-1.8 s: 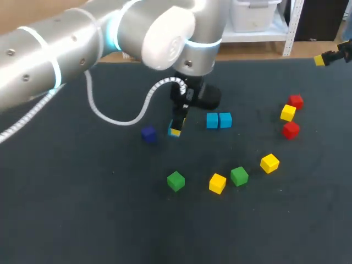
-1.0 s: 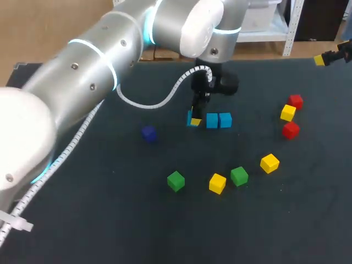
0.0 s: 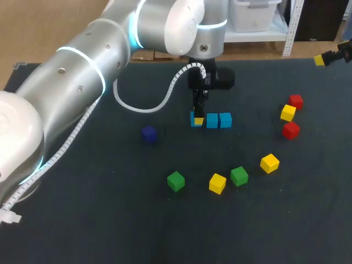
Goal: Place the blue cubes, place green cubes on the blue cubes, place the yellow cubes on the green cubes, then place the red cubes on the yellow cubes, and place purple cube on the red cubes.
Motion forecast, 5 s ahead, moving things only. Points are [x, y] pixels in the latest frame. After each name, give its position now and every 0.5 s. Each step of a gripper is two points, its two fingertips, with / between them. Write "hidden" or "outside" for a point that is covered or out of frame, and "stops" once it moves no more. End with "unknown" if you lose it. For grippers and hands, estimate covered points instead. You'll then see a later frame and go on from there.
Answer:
robot's left gripper: [198, 116]/[199, 122] [200, 119]/[201, 125] [200, 120]/[200, 127] [199, 119]/[199, 126] [200, 120]/[200, 127] [200, 119]/[200, 126] [200, 118]/[200, 126] [200, 117]/[200, 129] [191, 111]/[193, 131] [193, 114]/[194, 125] [193, 116]/[194, 124]

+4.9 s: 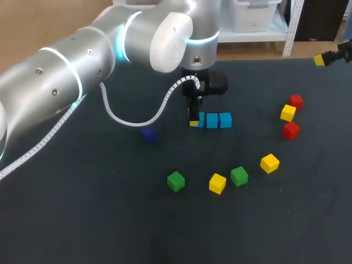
robot's left gripper: [193, 116]/[194, 124] [193, 119]/[193, 126] [192, 116]/[194, 130] [193, 114]/[195, 131] [194, 118]/[195, 126] [194, 118]/[194, 127] [195, 119]/[195, 126] [195, 118]/[196, 128] [195, 111]/[198, 132] [196, 114]/[198, 127] [196, 116]/[197, 126]

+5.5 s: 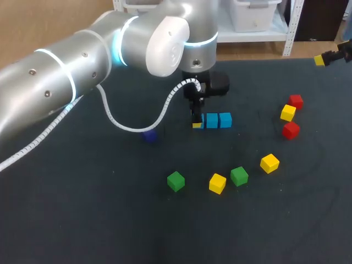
robot's left gripper: [196, 117]/[197, 125] [196, 115]/[197, 128] [196, 110]/[199, 131] [183, 102]/[187, 123] [174, 112]/[183, 134] [159, 132]/[172, 157] [157, 145]/[169, 171] [167, 152]/[176, 180] [171, 164]/[180, 190] [171, 167]/[180, 192] [173, 174]/[176, 183]

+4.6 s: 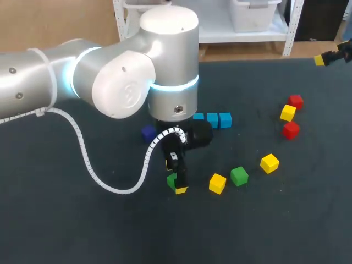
green cube: [176, 182] [177, 179] [175, 160] [174, 140] [180, 129] [188, 121] [197, 113] [200, 110] [203, 109] stops
robot's left gripper: [171, 168]/[180, 191] [173, 175]/[176, 183] [176, 166]/[178, 174] [172, 138]/[171, 147] [188, 117]/[188, 126] [199, 108]/[198, 117] [196, 105]/[195, 114] [202, 102]/[200, 109] [202, 103]/[201, 110] [201, 105]/[201, 111] [202, 106]/[202, 113]

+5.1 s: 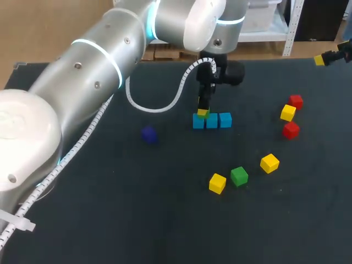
robot's left gripper: [202, 106]/[202, 112] [202, 105]/[202, 112] [201, 106]/[201, 113] [203, 108]/[203, 115] [202, 108]/[202, 115] [202, 108]/[202, 114] [202, 107]/[202, 117] [202, 104]/[202, 120] [202, 108]/[202, 115] [202, 107]/[202, 115] [201, 101]/[202, 120]

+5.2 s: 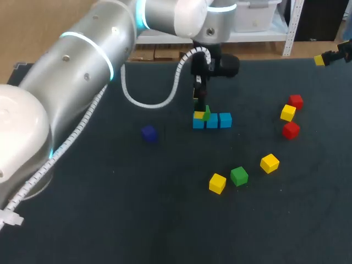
robot's left gripper: [198, 97]/[198, 116] [180, 89]/[182, 107] [155, 83]/[158, 101] [139, 71]/[144, 92] [140, 58]/[147, 86] [129, 51]/[146, 81] [128, 47]/[146, 76] [129, 47]/[147, 76] [129, 47]/[147, 76] [129, 47]/[147, 76] [123, 11]/[142, 42]
robot's right gripper: [318, 62]/[340, 50] [318, 62]/[340, 50] [318, 62]/[340, 50] [318, 62]/[340, 50] [318, 62]/[340, 50] [318, 62]/[340, 50] [318, 62]/[340, 50] [316, 60]/[338, 47] [274, 75]/[291, 59] [269, 97]/[286, 80] [279, 103]/[297, 88]

